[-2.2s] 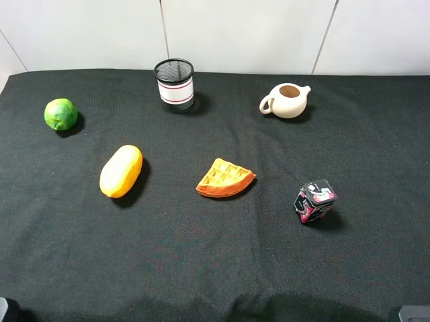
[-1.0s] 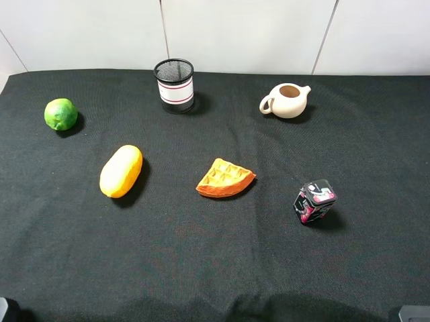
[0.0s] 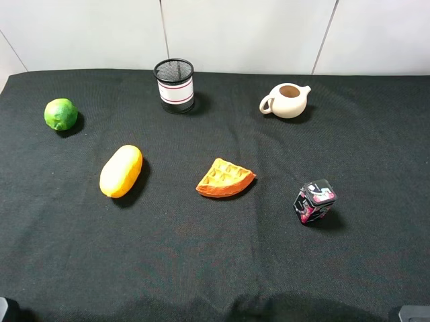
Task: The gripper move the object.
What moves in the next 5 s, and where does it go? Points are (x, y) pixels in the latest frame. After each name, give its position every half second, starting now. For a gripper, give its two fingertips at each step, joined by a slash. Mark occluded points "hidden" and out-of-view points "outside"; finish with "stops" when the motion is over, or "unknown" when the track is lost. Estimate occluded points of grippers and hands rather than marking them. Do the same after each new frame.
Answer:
black robot gripper: outside outside outside outside (242, 149)/(246, 132) (223, 173)/(228, 150) (220, 182)/(224, 157) (216, 188)/(222, 162) (217, 196)/(221, 168) (218, 201)/(221, 173) (218, 203)/(221, 174)

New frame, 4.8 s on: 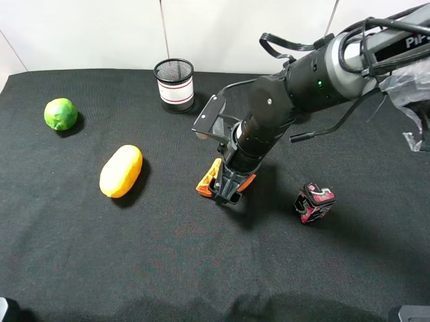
orange waffle wedge: (226, 179) (226, 179) (226, 178) (226, 174) (225, 163) (224, 147) (255, 119) (285, 91) (310, 83) (334, 79) (358, 75)
black robot gripper: (218, 203)/(221, 174) (218, 204)/(222, 175) (219, 204)/(223, 177) (222, 198)/(225, 174) (220, 185)/(225, 162) (217, 168)/(226, 146) (244, 138)/(260, 119) (272, 107)/(294, 93) (295, 96)/(318, 85) (317, 90)/(340, 82) (339, 85)/(362, 79)

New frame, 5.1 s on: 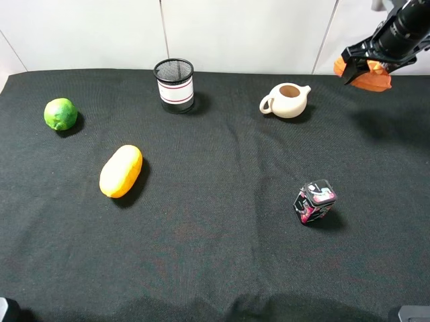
orange waffle wedge: (363, 74) (353, 88) (347, 99) (342, 108) (338, 110) stops
black robot gripper: (345, 83)/(368, 78) (336, 96)/(358, 90) (331, 106)/(352, 100) (327, 116)/(348, 109) (322, 117)/(352, 111) (321, 117)/(353, 111) (330, 106)/(366, 100) (339, 94)/(381, 88) (356, 89)/(404, 87) (385, 57)/(429, 55) (411, 70)/(429, 68)

